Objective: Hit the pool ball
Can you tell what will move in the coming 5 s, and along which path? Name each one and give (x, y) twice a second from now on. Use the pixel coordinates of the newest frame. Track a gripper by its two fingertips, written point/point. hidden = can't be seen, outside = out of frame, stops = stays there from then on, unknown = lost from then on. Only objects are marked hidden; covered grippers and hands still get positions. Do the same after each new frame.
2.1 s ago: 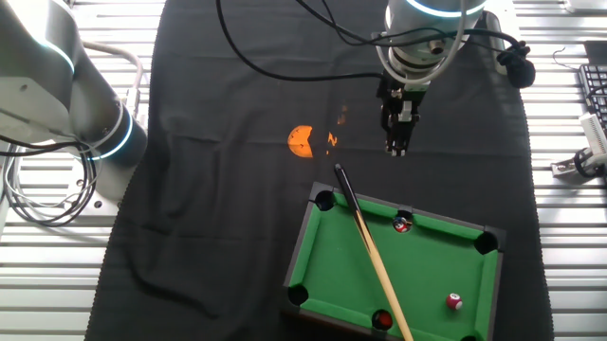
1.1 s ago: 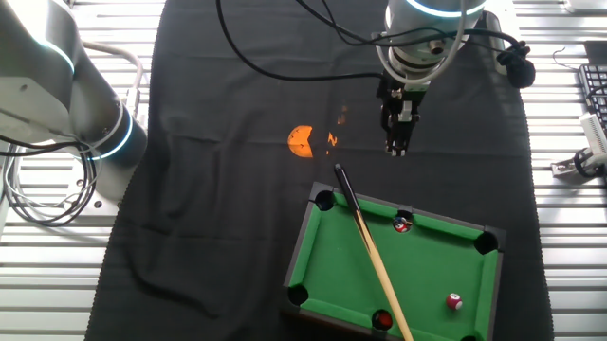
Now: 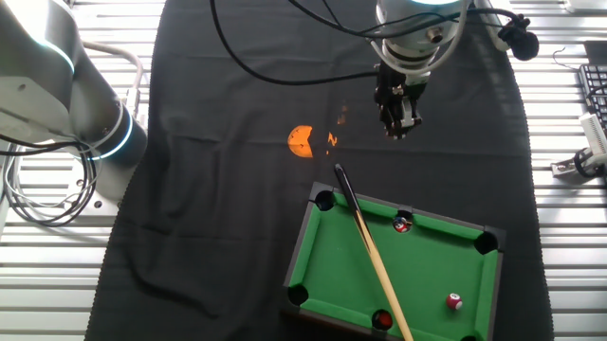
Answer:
gripper: (384, 117)/(390, 137) (387, 127)/(387, 127) (387, 127)/(387, 127) (387, 127)/(387, 127) (387, 127)/(387, 127) (388, 126)/(388, 126) (386, 126)/(386, 126) (372, 128)/(372, 128) (366, 131)/(366, 131) (362, 132)/(362, 132) (361, 131)/(361, 131)

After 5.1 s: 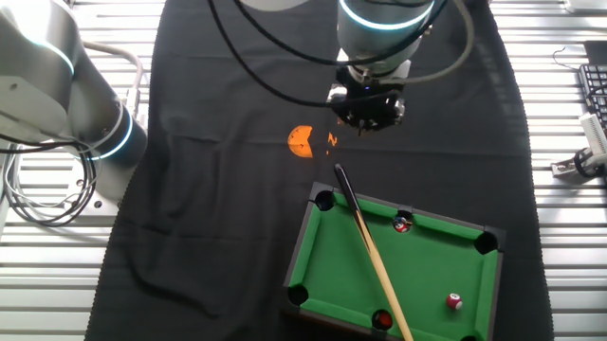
gripper: (361, 132)/(361, 132) (359, 140)/(359, 140) (353, 168)/(353, 168) (351, 185)/(351, 185) (353, 194)/(353, 194) (355, 195)/(355, 195) (355, 199)/(355, 199) (372, 207)/(372, 207) (369, 218)/(369, 218) stops

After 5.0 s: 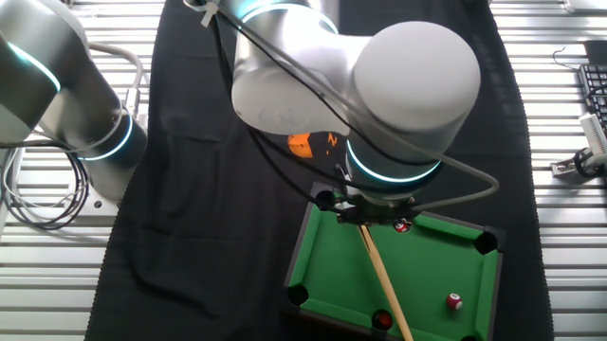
gripper: (370, 222)/(370, 222) (370, 222)/(370, 222) (365, 223)/(375, 221) (360, 225)/(380, 220) (358, 226)/(380, 221) (351, 225)/(372, 221) stops

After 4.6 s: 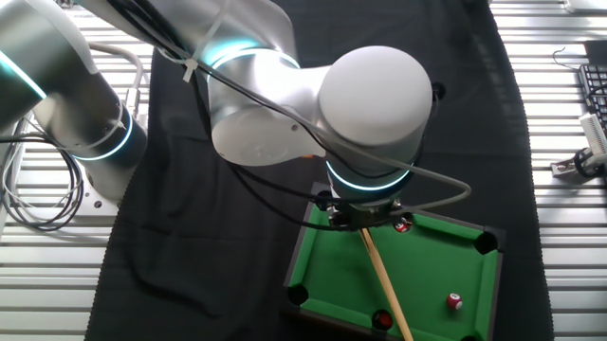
wooden pool cue with black handle: (376, 258) (376, 258) (376, 258) (372, 259) (371, 260) (373, 257) (377, 244) (383, 218) (391, 196) (399, 181) (407, 173)
gripper: (352, 227)/(373, 223) (352, 227)/(373, 223) (357, 227)/(369, 224) (358, 227)/(368, 224) (359, 226)/(367, 225) (360, 222)/(368, 221) (364, 204)/(372, 202) (369, 184)/(377, 182) (378, 167)/(386, 165) (383, 152)/(391, 150) (389, 147)/(396, 145)

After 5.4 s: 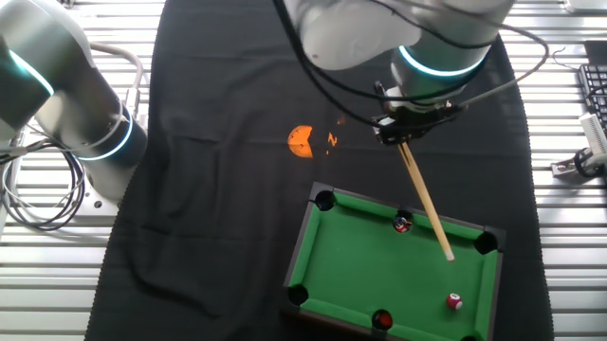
wooden pool cue with black handle: (414, 169) (412, 167) (411, 167) (411, 168) (411, 170) (412, 173) (413, 174) (412, 177) (412, 180) stops
gripper: (396, 143)/(403, 140) (394, 140)/(402, 137) (395, 139)/(402, 137) (395, 140)/(403, 138) (395, 140)/(403, 138) (397, 146)/(405, 144) (397, 146)/(404, 144) (397, 152)/(405, 150) (397, 154)/(404, 152) stops

